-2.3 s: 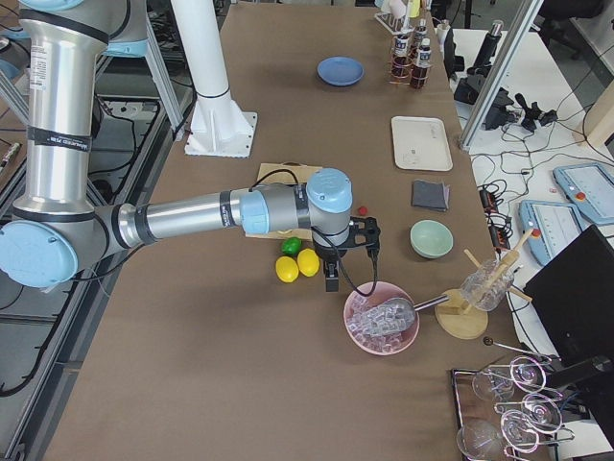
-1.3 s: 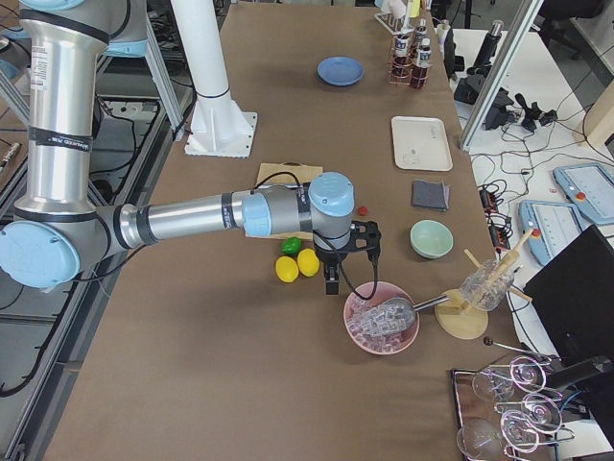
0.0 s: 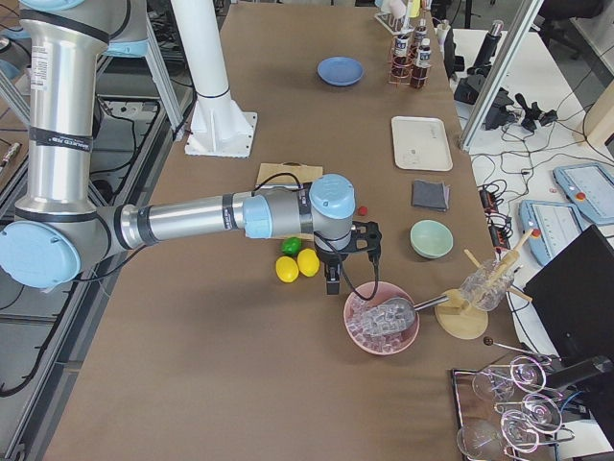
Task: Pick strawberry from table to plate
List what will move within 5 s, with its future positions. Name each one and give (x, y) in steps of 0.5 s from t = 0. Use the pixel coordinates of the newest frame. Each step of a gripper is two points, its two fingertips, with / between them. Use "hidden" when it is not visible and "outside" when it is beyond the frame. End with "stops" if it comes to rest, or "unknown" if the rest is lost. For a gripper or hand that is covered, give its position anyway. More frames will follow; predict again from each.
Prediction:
blue plate: (341, 71) (341, 71) (341, 71) (341, 71) (341, 71) (341, 71) (341, 71) (341, 71) (347, 72) (355, 73) (357, 80)
robot's left gripper: outside outside (360, 0)/(356, 5) (363, 16)/(359, 22) (360, 35)/(358, 41) (355, 46)/(354, 51) (351, 56)/(349, 61) (350, 59)/(348, 63) (348, 65)/(348, 65) (356, 56)/(356, 56) (361, 69)/(361, 69)
robot's right gripper: (331, 257)/(333, 289) (344, 243)/(348, 274) (360, 213)/(367, 242) (365, 207)/(373, 234) (366, 201)/(370, 228) stops

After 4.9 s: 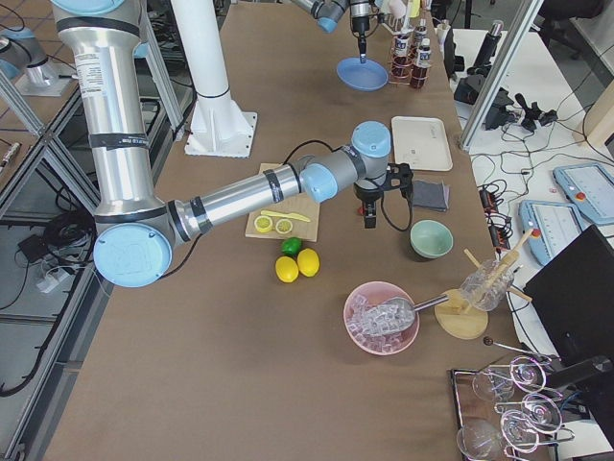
red strawberry: (362, 210) (362, 210) (362, 210) (362, 210) (362, 210) (362, 210) (362, 210) (363, 210) (371, 205) (373, 185) (374, 169)
blue plate: (362, 74) (342, 99) (329, 119) (321, 133) stops
robot's left gripper: (362, 63)/(362, 64) (345, 87)/(345, 87) (324, 112)/(324, 112) (320, 121)/(320, 121) (325, 116)/(325, 120) (330, 109)/(329, 115) (331, 108)/(330, 115) (333, 107)/(332, 113) (337, 104)/(336, 110) (361, 86)/(357, 94) (381, 63)/(376, 73)
robot's right gripper: (366, 198)/(369, 225) (367, 183)/(368, 208) (376, 184)/(377, 207) (376, 190)/(377, 212) (372, 193)/(373, 214) (365, 196)/(367, 216) (362, 201)/(364, 221) (364, 208)/(365, 218) (372, 203)/(372, 210) (380, 183)/(380, 190) (373, 161)/(374, 167)

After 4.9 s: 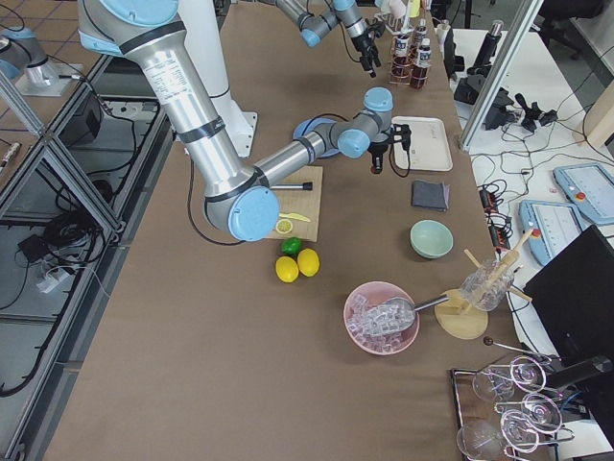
red strawberry: (374, 169) hidden hidden hidden hidden hidden (319, 137) hidden hidden hidden (319, 137)
robot's left gripper: (378, 68)/(373, 78) (380, 47)/(375, 56) (371, 33)/(366, 43) (369, 22)/(364, 31) (370, 17)/(365, 26) (371, 17)/(365, 26) (370, 13)/(365, 22) outside outside stops
robot's right gripper: (376, 166)/(377, 173) (355, 137)/(355, 144) (325, 123)/(325, 129) (325, 133)/(324, 139) (322, 135)/(322, 141) (321, 129)/(321, 142) (330, 116)/(328, 133) (349, 143)/(351, 161) (359, 207)/(365, 233) (353, 262)/(356, 296) (347, 277)/(348, 313)

